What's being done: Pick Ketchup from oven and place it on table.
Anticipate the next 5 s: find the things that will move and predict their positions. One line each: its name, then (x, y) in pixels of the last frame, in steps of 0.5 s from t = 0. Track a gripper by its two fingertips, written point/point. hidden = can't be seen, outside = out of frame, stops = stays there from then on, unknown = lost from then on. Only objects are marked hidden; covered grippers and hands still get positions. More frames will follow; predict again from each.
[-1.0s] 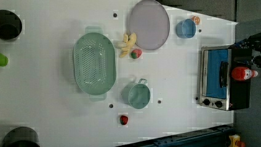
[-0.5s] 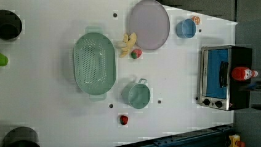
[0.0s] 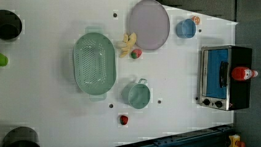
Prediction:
red ketchup bottle: (243, 73) (243, 73) (243, 73) (243, 73) (246, 70) (253, 66) (239, 63) (202, 66) (178, 80) (170, 77) (170, 75)
black robot gripper: outside outside outside outside (251, 63)/(250, 78) (254, 61)/(253, 74) outside (198, 59)/(209, 72) (175, 74)/(183, 84) (171, 66)/(180, 80) (190, 61)/(202, 75)

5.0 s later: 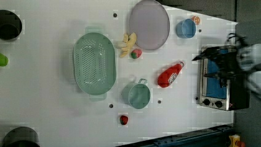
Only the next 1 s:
black robot gripper: (192, 60)/(204, 75) outside (234, 54)/(245, 73)

